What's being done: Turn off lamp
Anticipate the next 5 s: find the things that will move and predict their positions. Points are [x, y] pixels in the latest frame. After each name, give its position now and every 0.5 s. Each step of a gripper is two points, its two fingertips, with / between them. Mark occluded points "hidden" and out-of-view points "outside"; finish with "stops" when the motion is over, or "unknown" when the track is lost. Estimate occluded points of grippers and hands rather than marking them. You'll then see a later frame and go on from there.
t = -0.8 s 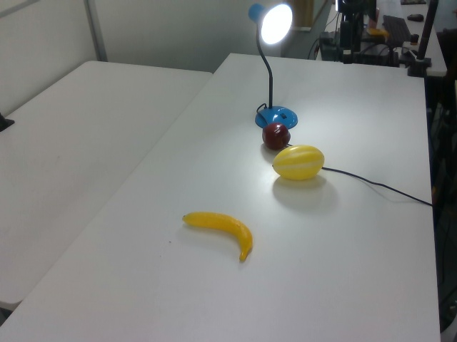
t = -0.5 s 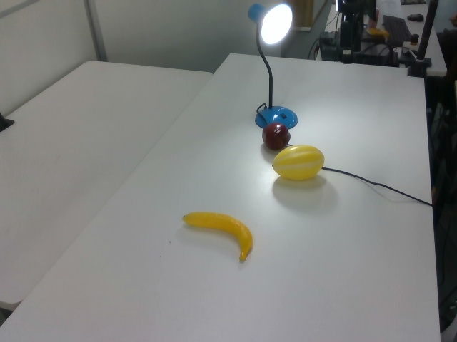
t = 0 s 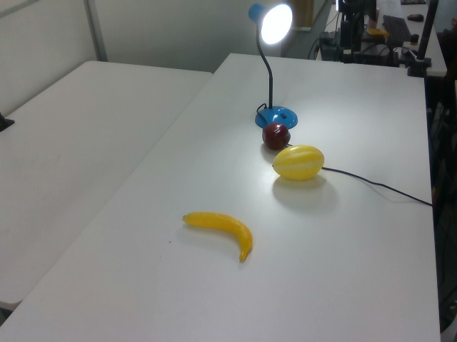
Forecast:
gripper: [358, 52]/[350, 63] [359, 52]/[351, 63] [357, 53]/[348, 64] [342, 58]/[331, 68] [333, 66]/[327, 72] [319, 70]/[319, 71] [302, 86]/[302, 86] [296, 99]/[296, 99] [293, 107]/[293, 107] [288, 114]/[288, 114] [288, 117]/[287, 117]

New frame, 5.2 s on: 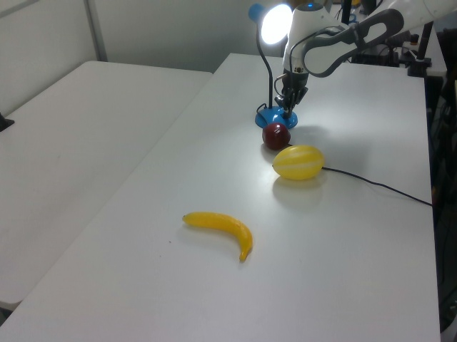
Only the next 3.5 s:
gripper: [288, 118]/[287, 118] [288, 119]/[288, 119] [288, 119]/[288, 119] [288, 113]/[288, 113] [302, 98]/[302, 98] [331, 82]/[331, 83] [340, 82]/[340, 82] [349, 69]/[344, 76]

